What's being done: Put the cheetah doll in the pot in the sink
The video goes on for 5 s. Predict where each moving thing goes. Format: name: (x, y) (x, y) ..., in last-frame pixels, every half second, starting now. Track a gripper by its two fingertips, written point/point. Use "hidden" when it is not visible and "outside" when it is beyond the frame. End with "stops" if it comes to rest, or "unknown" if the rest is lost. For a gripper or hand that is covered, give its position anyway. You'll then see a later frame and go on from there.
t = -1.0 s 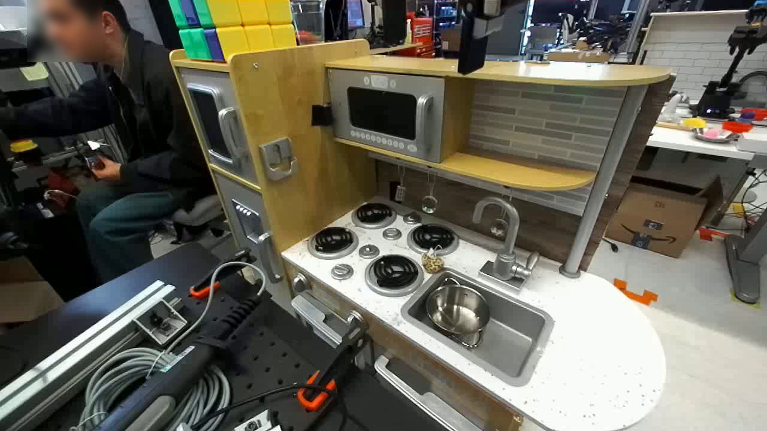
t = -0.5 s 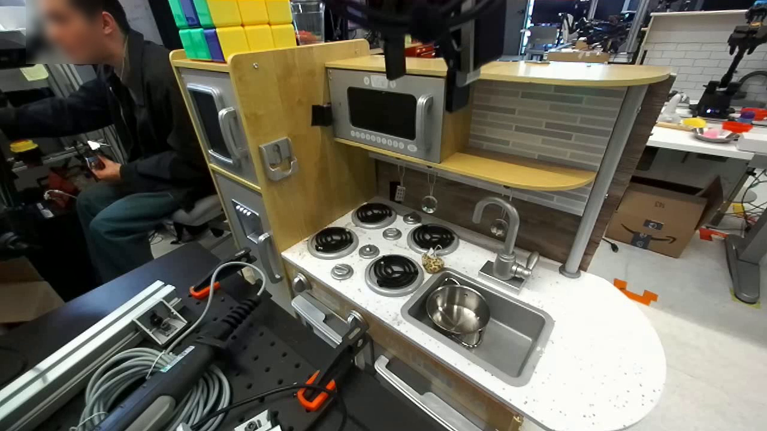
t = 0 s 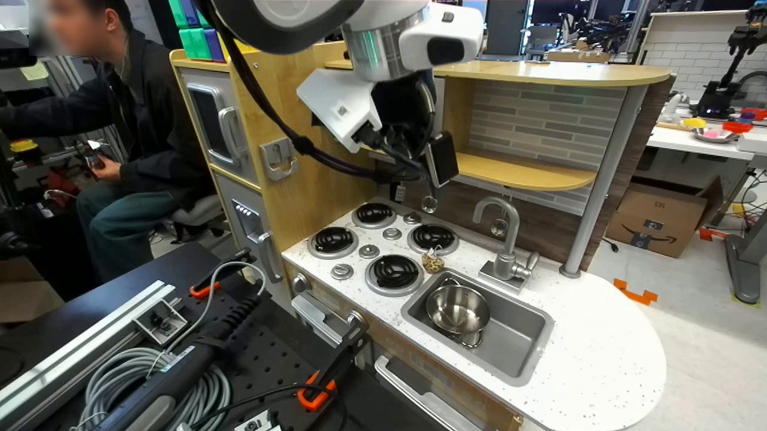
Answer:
cheetah doll: (433, 261) (433, 261) (433, 261) (433, 261) (433, 261) (433, 261) (433, 261) (438, 261) (449, 263) (471, 295) (469, 322)
black robot gripper: (441, 184)/(397, 171) (440, 207)/(402, 193) (439, 229)/(407, 214) (432, 240)/(410, 223) (425, 251)/(412, 232) (432, 267)/(423, 247) (434, 272)/(432, 257) (437, 270)/(440, 262) (447, 271)/(454, 265) (467, 302)/(476, 295) (458, 318)/(472, 300)

